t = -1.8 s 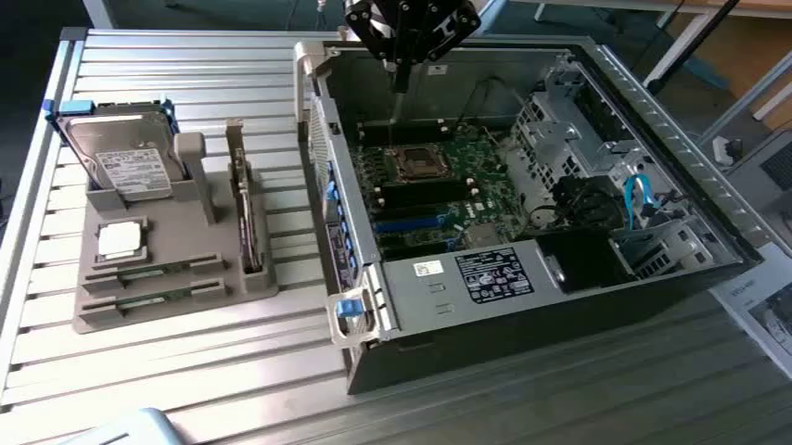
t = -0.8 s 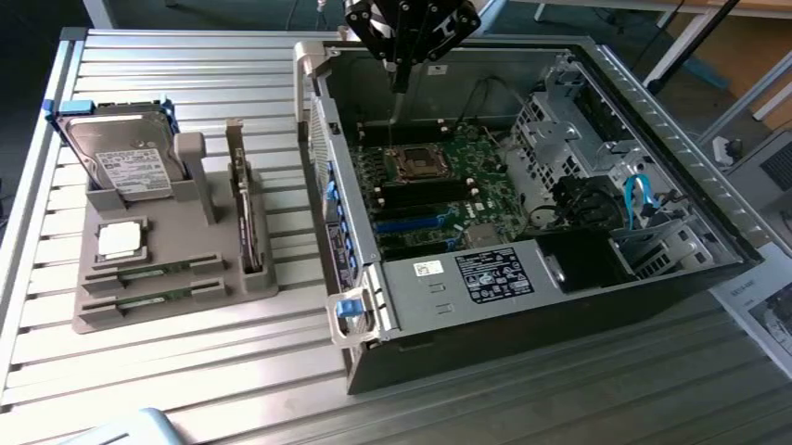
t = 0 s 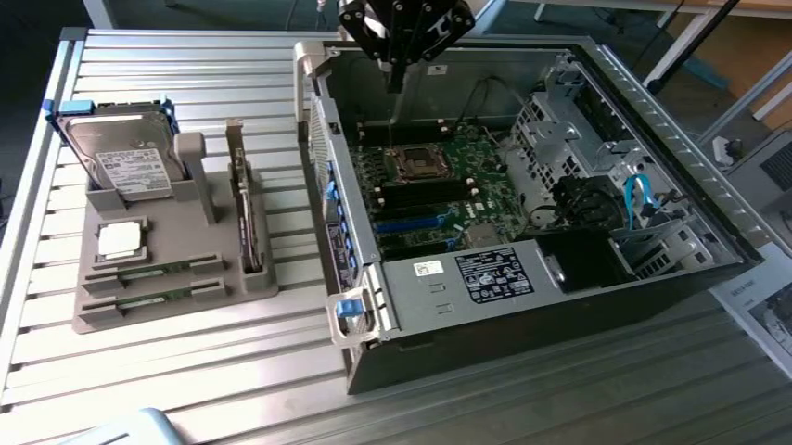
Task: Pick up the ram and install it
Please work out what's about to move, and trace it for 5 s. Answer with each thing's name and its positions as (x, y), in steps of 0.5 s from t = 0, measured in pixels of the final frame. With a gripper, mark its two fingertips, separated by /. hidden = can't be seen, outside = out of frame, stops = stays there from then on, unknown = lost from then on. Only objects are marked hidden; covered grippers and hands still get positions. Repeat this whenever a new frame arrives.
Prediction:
gripper: (391, 91)/(398, 91) (384, 92)/(391, 92) (373, 92)/(381, 92) (363, 93)/(371, 93) (355, 93)/(362, 93) (346, 94)/(353, 94) (334, 94)/(342, 94) (321, 94)/(329, 94) (307, 95)/(314, 95) (292, 95)/(299, 95) (278, 96)/(285, 96)

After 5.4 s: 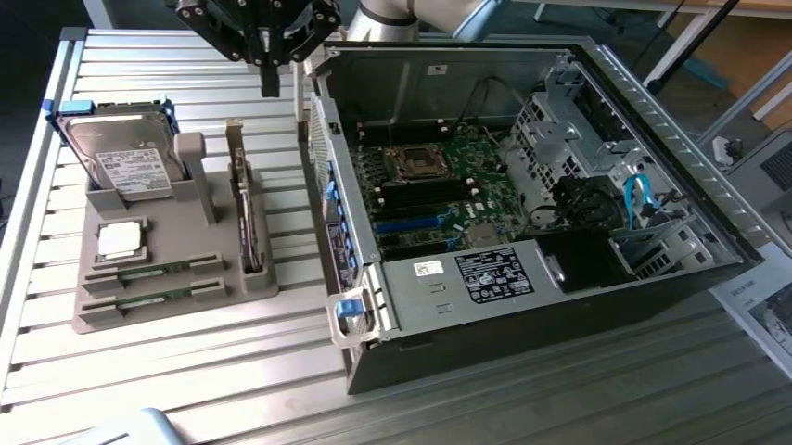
gripper: (267, 96)/(275, 96) (243, 97)/(250, 97) (218, 98)/(226, 98) (194, 99)/(201, 99) (173, 99)/(181, 99) (155, 100)/(163, 100) (137, 101)/(145, 101) (119, 102)/(126, 102) (110, 103)/(119, 103) stops

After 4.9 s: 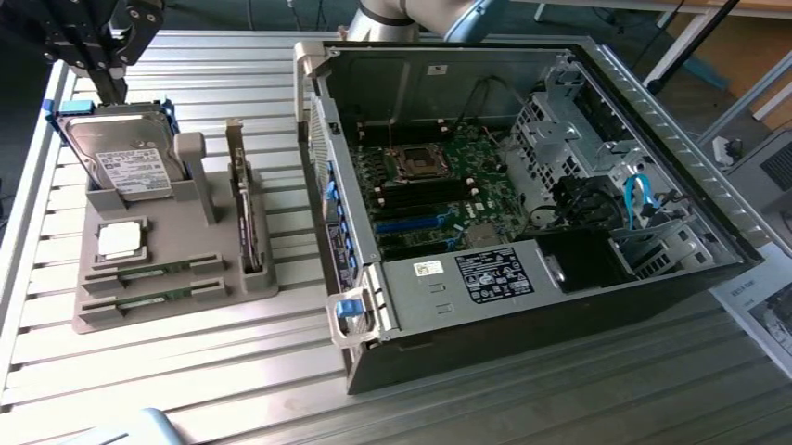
gripper: (110, 103)/(119, 103) (109, 103)/(118, 103) (108, 103)/(116, 103) (108, 103)/(115, 103) (107, 106)/(115, 106) (106, 110)/(114, 110) (104, 117)/(113, 117) (102, 127)/(111, 127) (101, 137)/(109, 137) (99, 146)/(107, 146) (97, 153)/(106, 153)

